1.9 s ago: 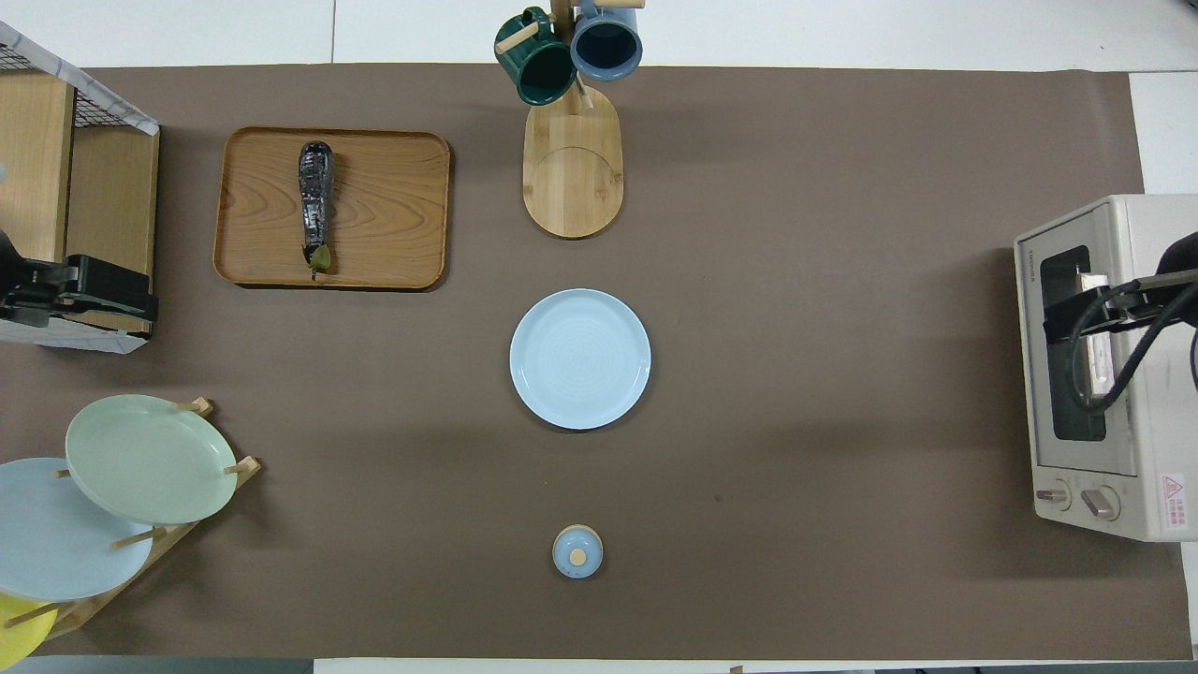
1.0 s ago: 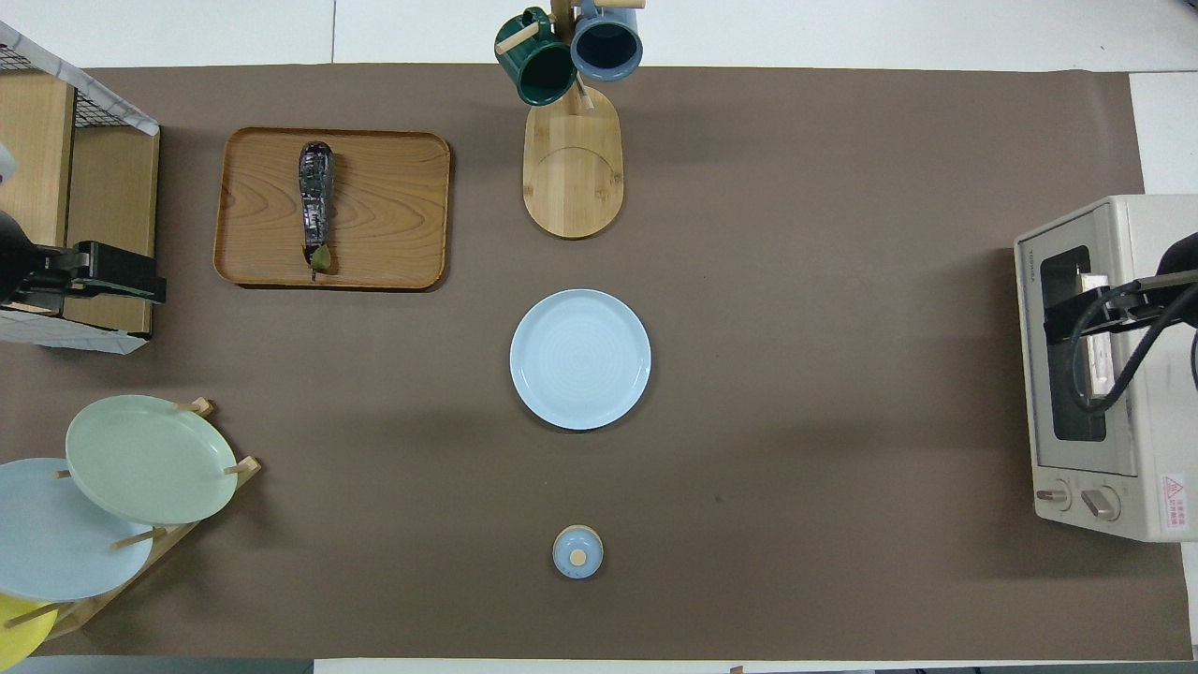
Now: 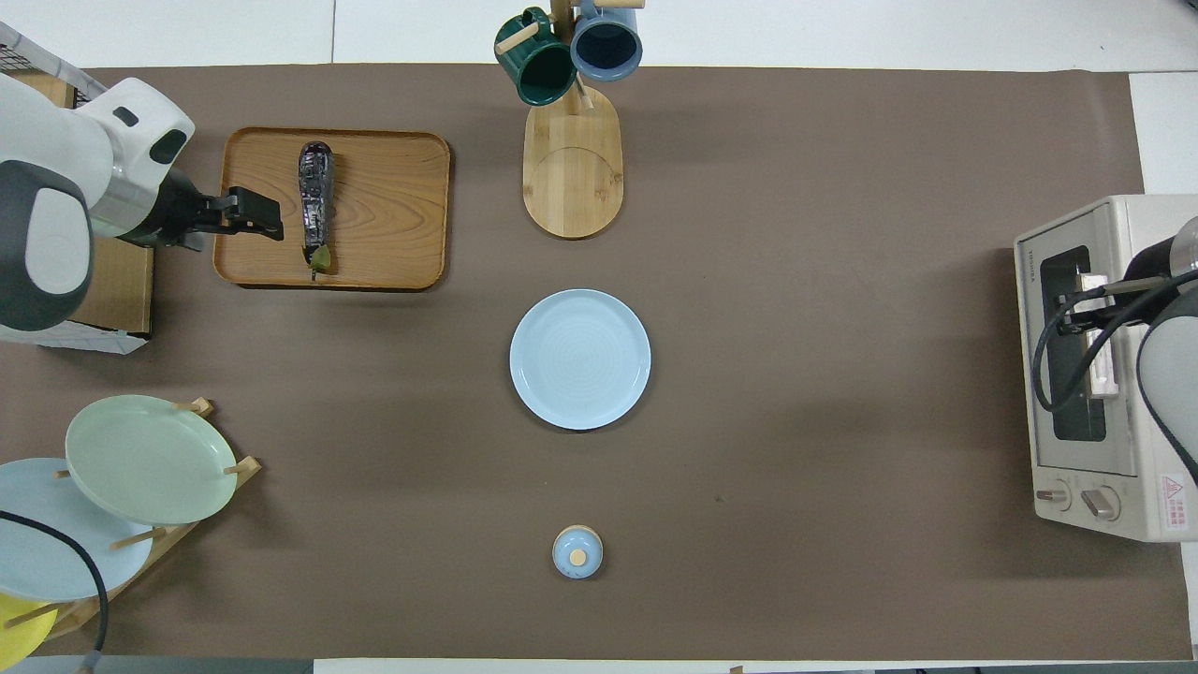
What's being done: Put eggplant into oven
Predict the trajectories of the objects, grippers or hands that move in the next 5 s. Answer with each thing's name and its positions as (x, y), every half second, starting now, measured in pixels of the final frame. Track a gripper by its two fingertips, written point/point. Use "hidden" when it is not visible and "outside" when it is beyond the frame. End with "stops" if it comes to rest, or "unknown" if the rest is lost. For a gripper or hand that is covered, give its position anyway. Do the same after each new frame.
dark purple eggplant: (316, 208) (316, 208) (316, 208) (317, 208) (316, 208) (366, 233) (475, 301) (571, 378) stops
oven door with glass window: (1074, 343) (1074, 343) (1074, 343) (1074, 343) (1071, 343) (1058, 343) (1028, 344) (987, 349) (972, 352) stops
robot's left gripper: (284, 219)/(213, 231) (334, 201)/(270, 207) (340, 195)/(282, 196) (336, 199)/(289, 199) (325, 198)/(304, 198) (342, 216)/(318, 221) (530, 314)/(506, 319) (580, 368)/(558, 372) (580, 345)/(525, 356) (406, 254)/(330, 269) (218, 259)/(130, 267)
robot's right gripper: (1070, 328)/(1066, 328) (1089, 333)/(1088, 333) (1077, 347)/(1077, 347) (1087, 348)/(1086, 348) (1098, 351)/(1097, 351) (1068, 352)/(1067, 352) (995, 353)/(994, 353) (922, 351)/(922, 351) (873, 353)/(872, 353) (789, 367)/(789, 367) (667, 350)/(666, 350)

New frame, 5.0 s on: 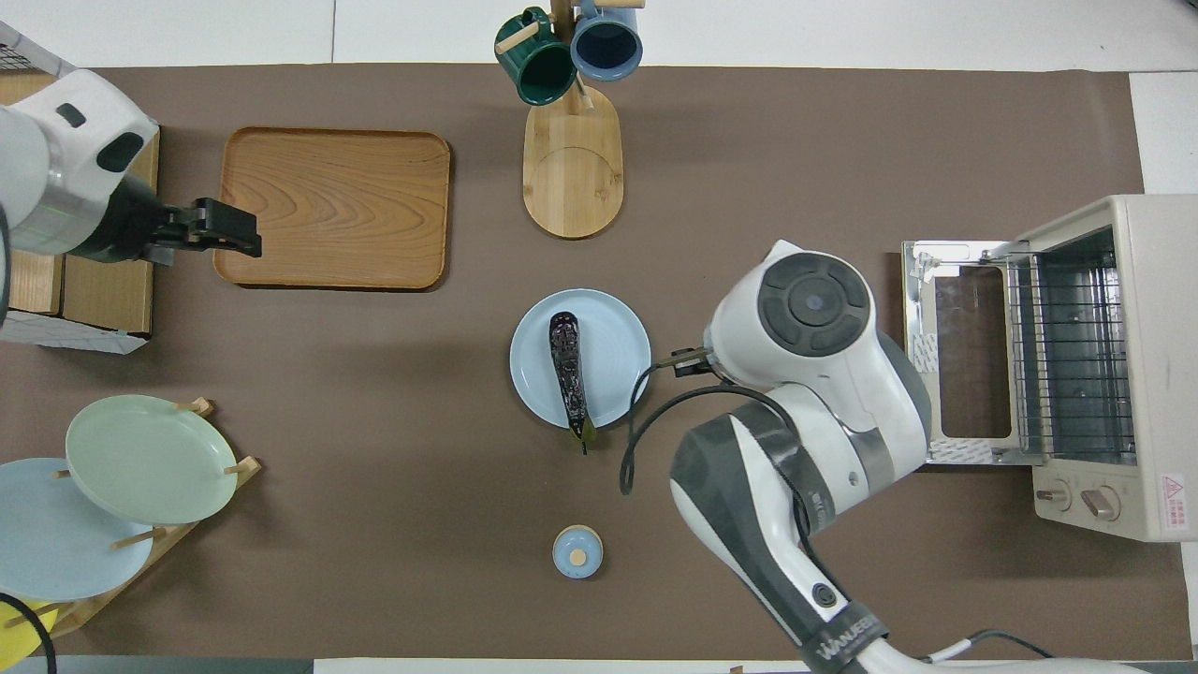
dark purple eggplant: (569, 378) (569, 378) (569, 378) (569, 378) (572, 384) (597, 379) (627, 365) hidden hidden (1065, 350) hidden
light blue plate: (580, 358) (580, 358) (580, 358) (580, 358) (583, 366) (608, 365) (776, 350) (970, 344) (1039, 350) (1066, 361) hidden
robot's left gripper: (218, 258)/(130, 266) (184, 298)/(85, 302) (165, 303)/(62, 307) (179, 309)/(79, 314) stops
robot's right gripper: (668, 350)/(668, 350) (507, 368)/(495, 371) (513, 393)/(495, 399) (524, 393)/(509, 398) (520, 397)/(518, 398) (556, 388)/(555, 389) (732, 346)/(730, 347) (916, 352)/(914, 353) (1007, 372)/(1004, 373) (1015, 387)/(1002, 391) (1014, 365)/(985, 375)

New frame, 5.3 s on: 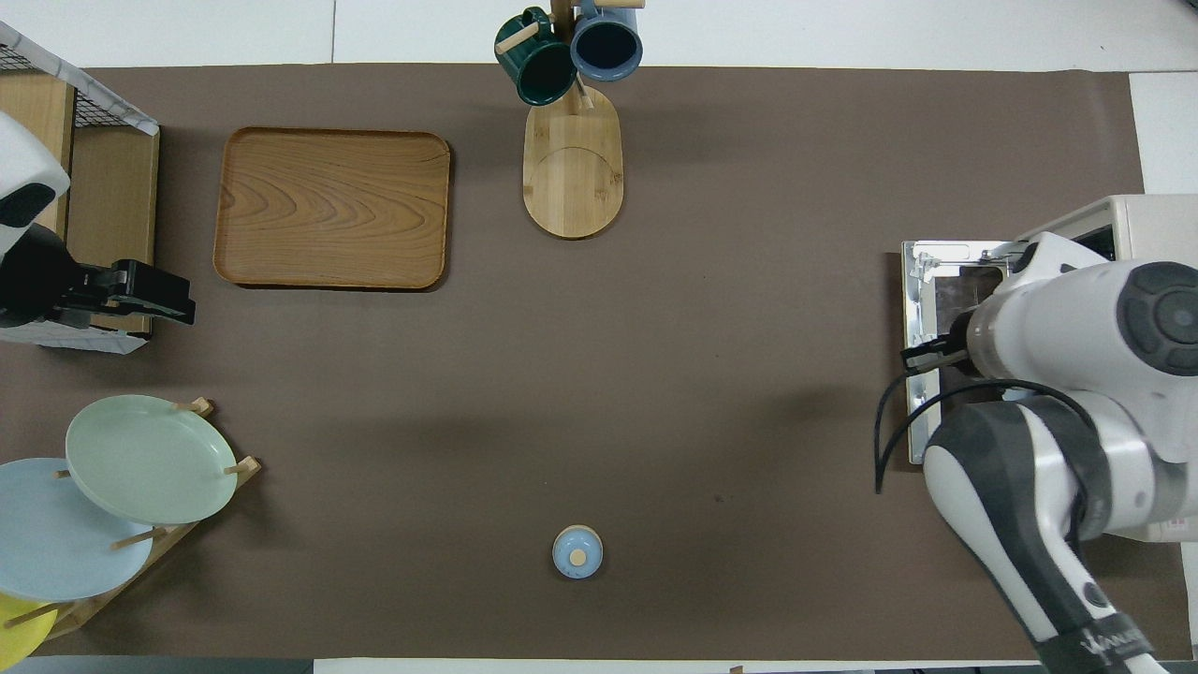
oven door with glass window: (971, 352) (971, 352) (971, 352) (972, 352) (982, 350) (1019, 344) (1060, 343) (1074, 343) stops
robot's right gripper: (944, 350)/(942, 351) (840, 339)/(840, 339) (851, 341)/(850, 341) (883, 349)/(882, 349) (900, 353)/(900, 353) (985, 345)/(984, 345) (1091, 359)/(1087, 361) (1066, 319)/(1031, 328) (1119, 319)/(1032, 335) (1139, 314)/(1044, 330) (1157, 298)/(1056, 308)

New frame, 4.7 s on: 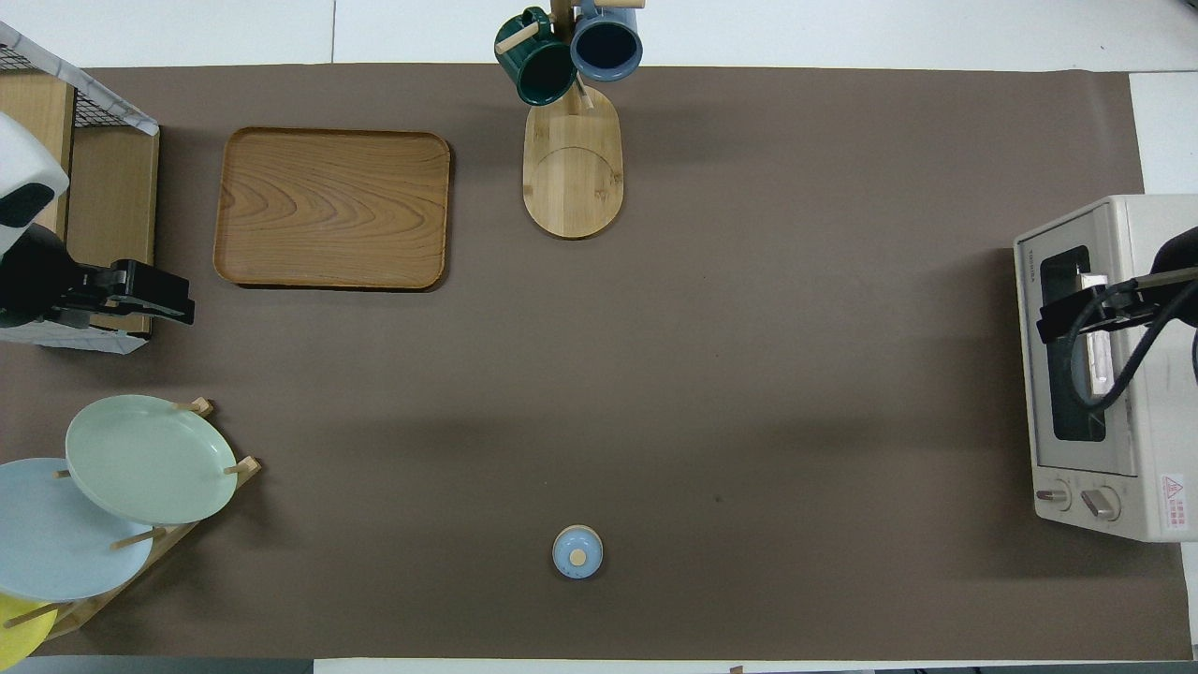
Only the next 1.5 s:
robot's right gripper: (1147, 313)/(1051, 329) (1162, 294)/(1060, 303) (1149, 299)/(1049, 305) (1150, 298)/(1051, 304)

